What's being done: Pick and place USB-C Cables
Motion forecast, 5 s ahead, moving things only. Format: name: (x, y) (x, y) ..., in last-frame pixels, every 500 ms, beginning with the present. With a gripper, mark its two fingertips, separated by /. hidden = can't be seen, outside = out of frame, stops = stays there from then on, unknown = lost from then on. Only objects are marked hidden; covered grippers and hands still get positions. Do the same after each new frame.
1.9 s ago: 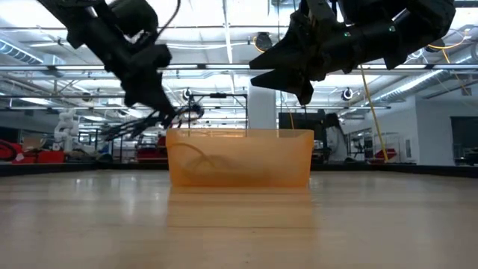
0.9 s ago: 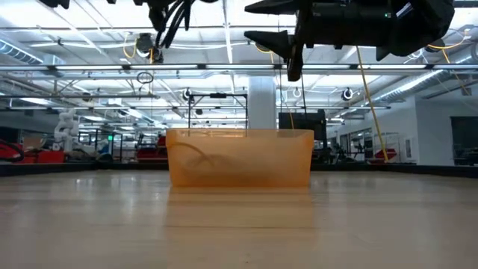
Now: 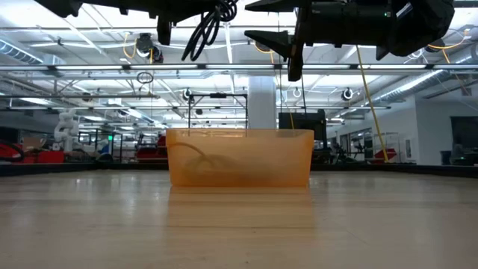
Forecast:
thick black knotted cable: (212, 24) (216, 22) (231, 30) (242, 31) (250, 37) (254, 49) (258, 62) (258, 74) (259, 82) (258, 91) (250, 100)
robot's left gripper: (221, 2)/(221, 2) (225, 3)/(225, 3) (235, 13)/(235, 13) (244, 4)/(244, 4) (253, 6)/(254, 3) (250, 11)/outside (216, 21)/(228, 9) (181, 29)/(190, 11) (181, 22)/(188, 2) stops
robot's right gripper: (247, 12)/(247, 33) (247, 9)/(247, 31) (247, 13)/(247, 34) (246, 20)/(247, 40) (246, 29)/(246, 32) (246, 33)/(246, 35) (254, 59)/(254, 61) (256, 73)/(256, 75) (255, 74)/(255, 79) (255, 70)/(255, 86) (253, 73)/(255, 89)

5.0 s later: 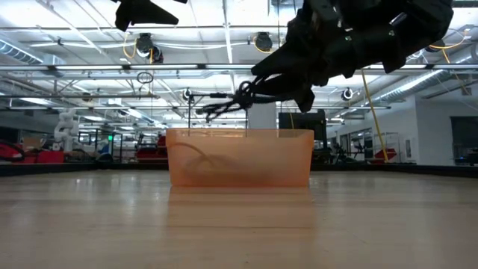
thick black knotted cable: (250, 100) (258, 121) stops
robot's right gripper: (253, 73)/(255, 89) (250, 84)/(252, 104) (256, 103)/(254, 119) (282, 105)/(272, 111) (263, 111)/(258, 122) (276, 63)/(269, 85) (372, 12)/(360, 68) outside outside outside outside

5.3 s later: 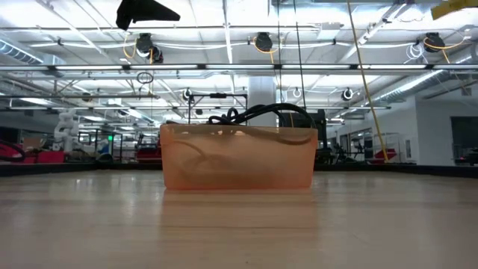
thick black knotted cable: (260, 123) (260, 123) (260, 123) (260, 123) (260, 126) (259, 132) stops
black coiled cable: hidden hidden hidden hidden (290, 40) (257, 42) (250, 39) (250, 32) (250, 23) stops
robot's left gripper: (182, 18)/outside (182, 18)/outside (182, 18)/outside (184, 14)/outside (184, 4)/outside outside (207, 17)/outside (220, 19)/outside (234, 22)/outside (240, 8)/(242, 3) (242, 4)/(242, 3)
robot's right gripper: outside outside outside (364, 14)/(359, 21) (273, 53)/(272, 55) (255, 44)/(255, 46) (254, 40)/(255, 41) (254, 27)/(255, 27) (254, 14)/(255, 14) (253, 7)/(254, 7) (252, 9)/(255, 16)

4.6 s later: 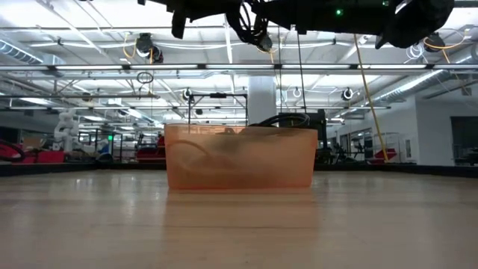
black coiled cable: (249, 19) (249, 20) (249, 22) (250, 21) (231, 45) (218, 79) (209, 114) (205, 137) (207, 140) stops
robot's left gripper: (241, 7)/(242, 5) (242, 4)/(242, 2) (242, 4)/(242, 2) (242, 3)/(242, 1) (222, 27)/(223, 25) (206, 93)/(206, 91) (203, 99)/(203, 97) (199, 108)/(200, 104) (190, 70)/(189, 63) (94, 64)/(89, 49) outside
robot's right gripper: (253, 7)/(254, 7) (252, 7)/(255, 16) (253, 6)/(256, 20) outside/(269, 21) (299, 21)/(299, 44) stops

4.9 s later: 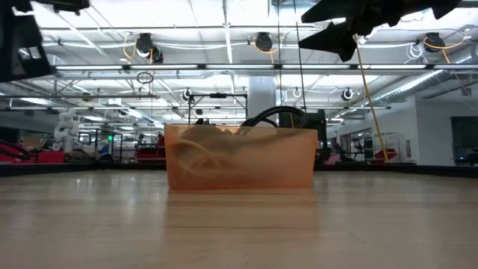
robot's left gripper: outside outside outside outside outside outside outside outside outside (43, 103)/(43, 102) (193, 3)/(193, 1)

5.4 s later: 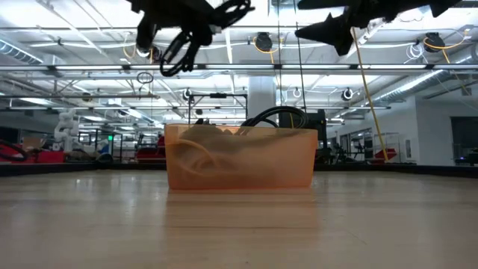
black bundled cable: (203, 36) (220, 31) (223, 27) (225, 19) (229, 13) (239, 10) (248, 4) (256, 3) (264, 3) (272, 2) (280, 2)
robot's left gripper: (220, 22)/(220, 21) (231, 18)/(232, 17) (233, 13)/(234, 12) (236, 3)/(236, 3) outside outside outside outside outside outside outside
robot's right gripper: (299, 8)/(297, 34) outside/(292, 7) outside/(291, 6) outside outside outside outside outside outside/(277, 2) outside outside

